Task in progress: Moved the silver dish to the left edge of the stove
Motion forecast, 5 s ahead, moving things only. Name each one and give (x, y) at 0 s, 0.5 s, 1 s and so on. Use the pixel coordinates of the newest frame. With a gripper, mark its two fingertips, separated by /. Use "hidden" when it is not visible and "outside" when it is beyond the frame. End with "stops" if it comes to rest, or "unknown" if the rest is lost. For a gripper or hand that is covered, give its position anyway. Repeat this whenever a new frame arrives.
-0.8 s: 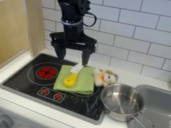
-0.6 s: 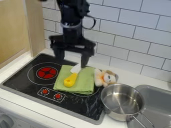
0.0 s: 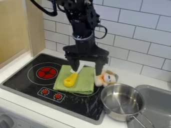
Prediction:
silver pot with wire handle: (124, 103) (124, 103) (124, 103) (125, 104) (130, 104) (129, 106) (118, 92) (97, 75) (77, 72) (58, 73) (38, 74)
black robot gripper: (75, 71)/(98, 75) (87, 84)/(109, 90) (94, 93)/(113, 99) (99, 98)/(108, 101) (103, 99)/(110, 100) (104, 97)/(109, 99) (92, 84)/(98, 86) (73, 71)/(78, 72) (53, 71)/(58, 71) (35, 74)/(39, 74) (16, 76)/(20, 76)

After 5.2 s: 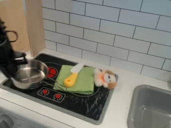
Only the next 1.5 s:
black robot gripper: (9, 77)/(13, 77) (6, 77)/(15, 76) (3, 77)/(18, 75) (1, 77)/(21, 74)

